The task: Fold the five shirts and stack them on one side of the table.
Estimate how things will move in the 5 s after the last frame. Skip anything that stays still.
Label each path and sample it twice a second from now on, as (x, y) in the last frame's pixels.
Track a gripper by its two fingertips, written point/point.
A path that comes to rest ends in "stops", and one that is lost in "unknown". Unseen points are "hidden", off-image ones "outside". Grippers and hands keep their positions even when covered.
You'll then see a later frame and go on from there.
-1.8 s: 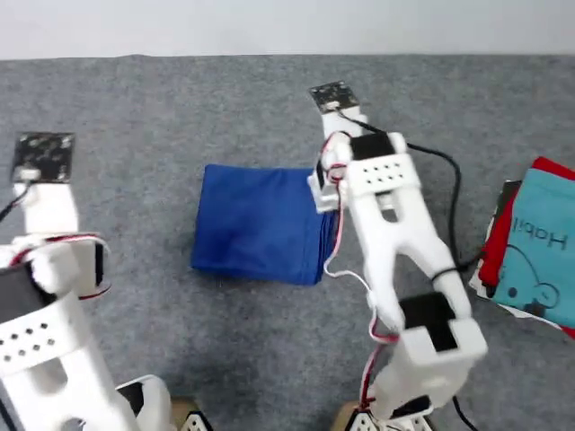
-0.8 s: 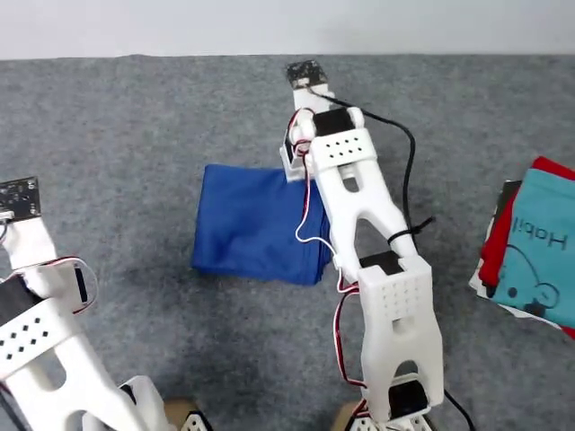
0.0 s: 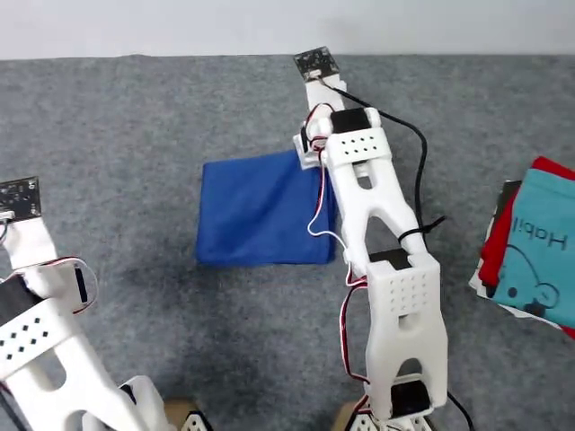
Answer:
folded blue shirt: (267, 208) (268, 210) (268, 210) (269, 211) (270, 211) (270, 211) (297, 205) (325, 199) (352, 193) (357, 186) (359, 183)
right gripper: (314, 168)/(322, 166) (307, 177)/(317, 173) (294, 180)/(310, 173) (293, 183)/(309, 177) (292, 188)/(305, 185) (289, 196)/(298, 196) (317, 187)/(325, 185) (346, 178)/(352, 175) (374, 170)/(379, 164) (374, 159)/(386, 151) (364, 161)/(382, 157)

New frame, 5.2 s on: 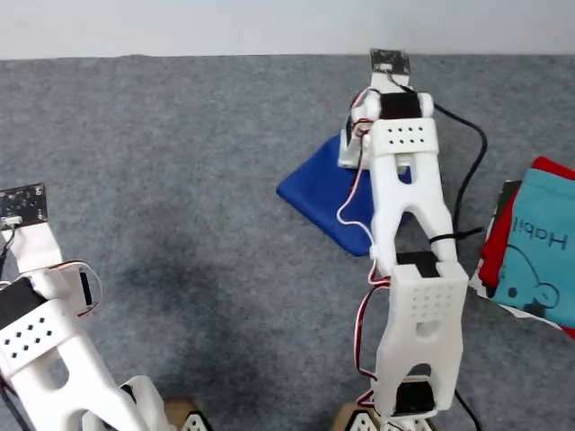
folded blue shirt: (359, 183) (359, 183) (359, 183) (367, 181) (370, 183) (446, 178) (500, 189) (543, 204) (566, 228) (564, 242) (564, 242)
right gripper: (357, 164)/(378, 164) (352, 160)/(373, 171) (354, 170)/(371, 180) (369, 176)/(377, 182) (375, 178)/(382, 181) (446, 168)/(453, 170) (500, 180)/(507, 182) (546, 198)/(553, 200) outside outside (541, 215)/(555, 219)

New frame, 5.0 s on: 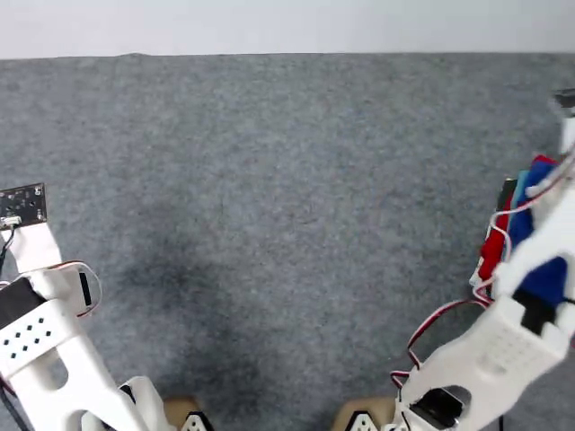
left gripper: (81, 289)/(68, 293) (81, 289)/(68, 293) (81, 289)/(68, 293) (81, 290)/(69, 293) (91, 287)/(79, 290) (137, 272)/(125, 275) (178, 263)/(167, 264) (181, 268)/(172, 269) (180, 273)/(171, 273) (179, 287)/(170, 287) (172, 295)/(163, 296)
right gripper: (541, 215)/(555, 219) (529, 194)/(542, 197) (539, 181)/(547, 183) (553, 177)/(561, 180) (530, 198)/(538, 200) (452, 229)/(462, 232) (405, 261)/(415, 263) (392, 295)/(401, 297) (388, 296)/(397, 297) (389, 312)/(398, 313) (390, 321)/(399, 321)

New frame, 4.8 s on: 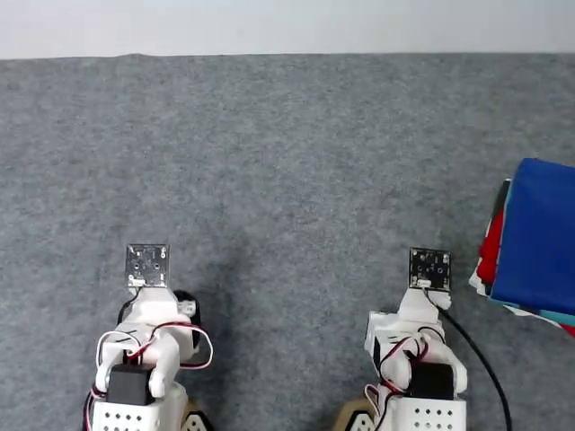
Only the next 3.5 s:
left gripper: (178, 295)/(169, 295) (166, 295)/(157, 296) stops

